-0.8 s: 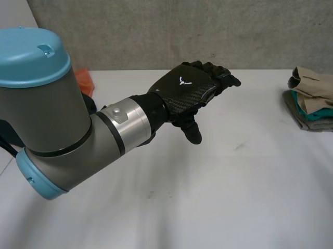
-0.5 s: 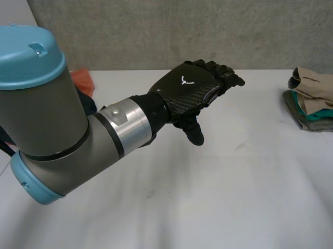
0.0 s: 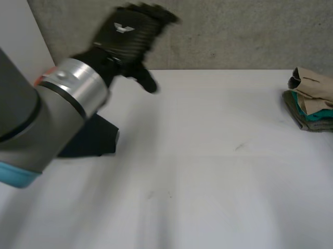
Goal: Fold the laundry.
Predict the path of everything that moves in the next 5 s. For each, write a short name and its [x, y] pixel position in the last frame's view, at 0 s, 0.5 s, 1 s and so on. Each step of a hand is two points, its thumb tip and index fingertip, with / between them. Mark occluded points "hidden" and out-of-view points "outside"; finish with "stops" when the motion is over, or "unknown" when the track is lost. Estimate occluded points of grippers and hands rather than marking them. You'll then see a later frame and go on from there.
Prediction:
dark navy shorts: [63, 121] [63, 121] [116, 107] [164, 147] [173, 158] [148, 111] [124, 72] [159, 126] [170, 133] [170, 133] [170, 105]
left robot hand: [153, 90]/[177, 20] [62, 133]/[71, 115] [146, 102]/[157, 83] [163, 109]/[191, 58] [156, 126]/[172, 85] outside outside [209, 86]/[222, 63] [169, 100]/[195, 53] [152, 162]/[163, 134] outside
right robot hand: outside [251, 177]/[225, 136] [268, 160]/[251, 116] [279, 148]/[265, 104] [263, 162]/[244, 118] [260, 162]/[241, 119] [263, 158]/[245, 115] [273, 154]/[257, 111] [275, 131]/[250, 87] [253, 151]/[229, 120] outside

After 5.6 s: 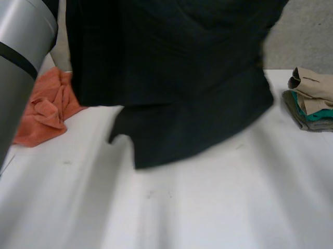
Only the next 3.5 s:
dark navy shorts: [172, 62] [170, 70] [169, 78] [168, 86] [175, 103] [182, 121] [187, 131] [187, 128]
left robot hand: outside outside outside outside outside outside [128, 184]/[137, 167] [128, 170]/[139, 155]

